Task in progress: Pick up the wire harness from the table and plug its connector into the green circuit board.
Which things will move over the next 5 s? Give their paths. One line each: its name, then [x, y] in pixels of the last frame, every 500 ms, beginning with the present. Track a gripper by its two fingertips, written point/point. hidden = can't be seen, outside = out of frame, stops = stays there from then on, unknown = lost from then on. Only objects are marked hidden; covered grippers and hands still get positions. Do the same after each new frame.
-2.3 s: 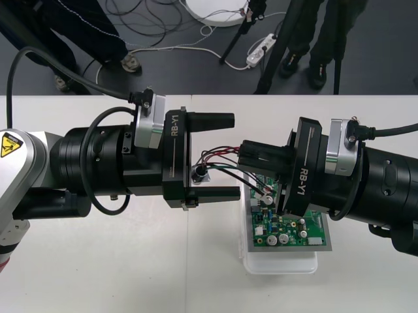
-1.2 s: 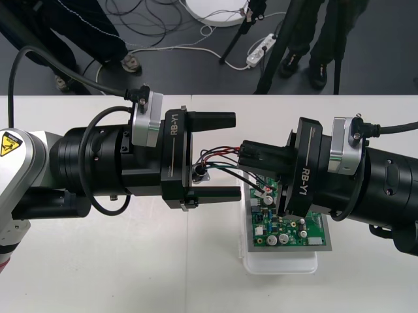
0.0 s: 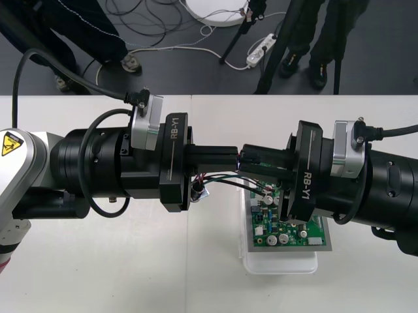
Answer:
wire harness with black connector: [227, 175] [227, 175] [226, 176] [223, 179] [209, 184] [190, 191] [182, 203] [188, 214] [199, 218] [208, 219] [212, 218]
robot's left gripper: [234, 166]/[234, 164] [234, 166]/[234, 164] [234, 166]/[234, 164] [231, 169]/[231, 167] [210, 174]/[210, 172] [185, 186]/[186, 185] [175, 196]/[175, 195] [183, 211]/[183, 210] [197, 212]/[197, 211] [209, 218]/[209, 217] [215, 213]/[215, 212]
robot's right gripper: [238, 162]/[240, 152] [232, 190]/[245, 124] [233, 191]/[246, 124] [269, 225]/[264, 155] [310, 236]/[295, 175] [333, 239]/[316, 186] [368, 236]/[351, 189] [373, 225]/[365, 182] [356, 211]/[351, 170] [352, 218]/[344, 177] [343, 223]/[335, 183]

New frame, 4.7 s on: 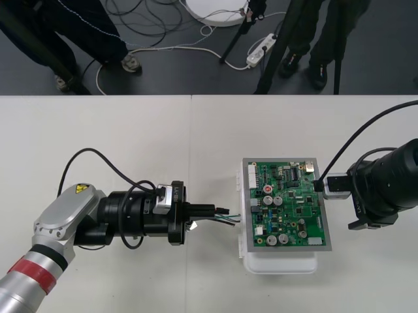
wire harness with black connector: [210, 218] [213, 217] [216, 218] [218, 218] [219, 217] stops
robot's left gripper: [211, 216]/[211, 215] [218, 215]/[218, 214] [226, 217]/[226, 215] [230, 216]/[230, 215] [231, 215]/[231, 214] [233, 217]/[233, 216] [234, 216]/[234, 215] [234, 215]/[234, 214] stops
robot's right gripper: [349, 221]/[341, 181] [341, 221]/[334, 181] [341, 221]/[332, 181] [332, 222]/[323, 182] [330, 223]/[321, 183] stops

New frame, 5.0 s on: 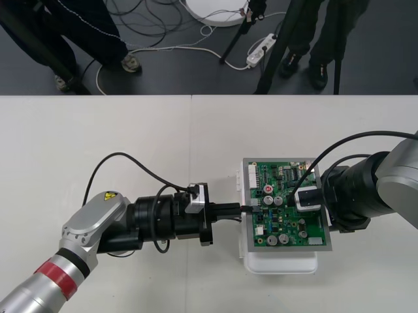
robot's left gripper: [237, 215]/[237, 213] [240, 215]/[239, 214] [240, 215]/[240, 214] [241, 223]/[238, 201] [230, 225]/[222, 185] [197, 219]/[191, 180] [142, 222]/[141, 182] [91, 214]/[92, 173] [45, 218]/[51, 169] [13, 213]/[28, 160] [2, 210]/[21, 153]
robot's right gripper: [329, 222]/[319, 182] [328, 223]/[319, 182] [328, 223]/[319, 182] [329, 223]/[319, 182] [337, 216]/[331, 176] [366, 208]/[361, 168] [368, 199]/[367, 155] [366, 187]/[366, 137] [376, 197]/[374, 143] [392, 212]/[380, 160] [387, 210]/[375, 158]

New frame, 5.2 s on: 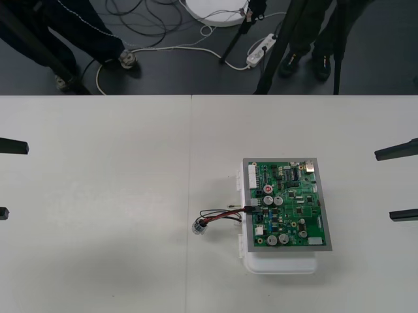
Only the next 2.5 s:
robot's right gripper: [387, 210]/[375, 157] [397, 214]/[384, 158] [406, 210]/[395, 153] [408, 208]/[398, 152] [415, 204]/[406, 149] [415, 204]/[407, 149]

